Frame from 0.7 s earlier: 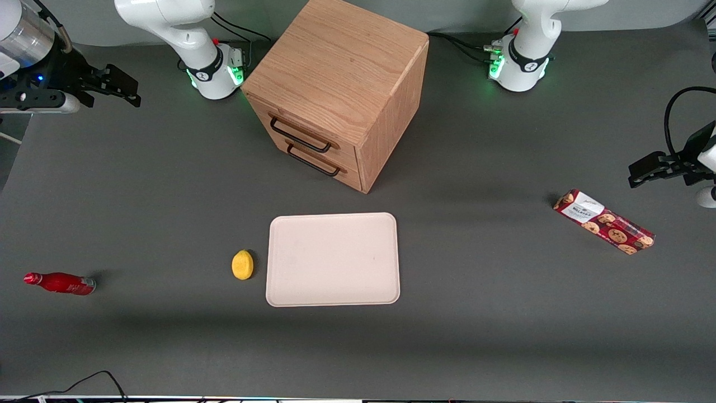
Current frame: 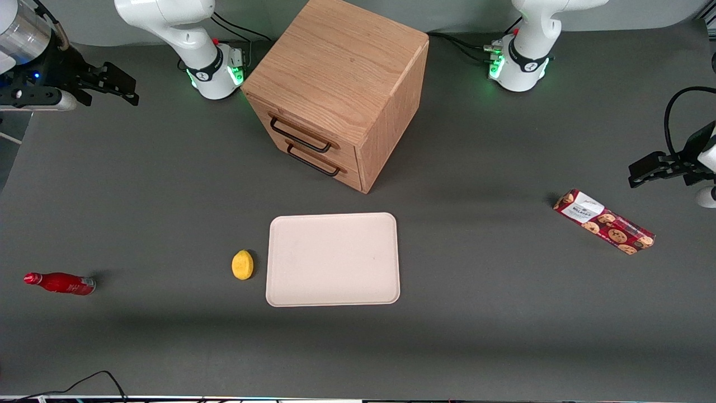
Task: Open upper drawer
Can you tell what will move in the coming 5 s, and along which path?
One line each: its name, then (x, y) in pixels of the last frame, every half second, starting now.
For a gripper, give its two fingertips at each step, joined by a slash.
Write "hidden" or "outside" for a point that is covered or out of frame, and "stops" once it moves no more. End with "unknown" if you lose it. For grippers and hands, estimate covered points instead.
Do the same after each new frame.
gripper: (93, 103)/(136, 102) (96, 102)/(139, 101) (154, 90)/(199, 81) (197, 95)/(239, 80) (231, 115)/(258, 82) (244, 132)/(263, 95) (259, 156)/(277, 123) (274, 159)/(291, 128) (279, 164)/(296, 135) (284, 163)/(301, 135) (284, 168)/(301, 139)

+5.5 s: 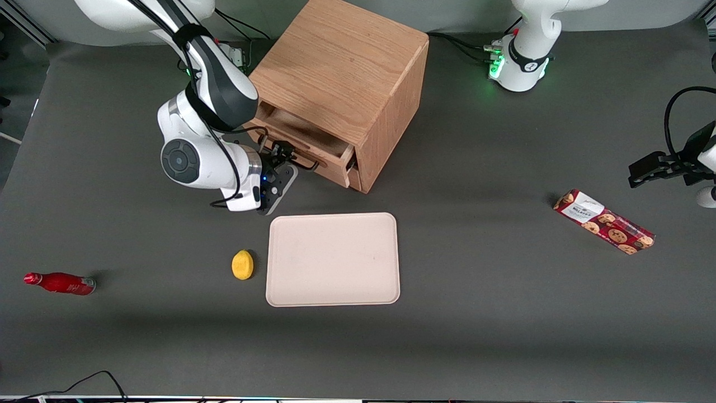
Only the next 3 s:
wooden upper drawer with black handle: (323, 101) (313, 117) (303, 132) (293, 147) (279, 166) (275, 171) (275, 171)
gripper: (276, 185)/(294, 157) (264, 205)/(283, 178) (255, 220)/(274, 192) (236, 237)/(255, 208) (217, 257)/(237, 226) (199, 257)/(220, 223) (156, 193)/(195, 173)

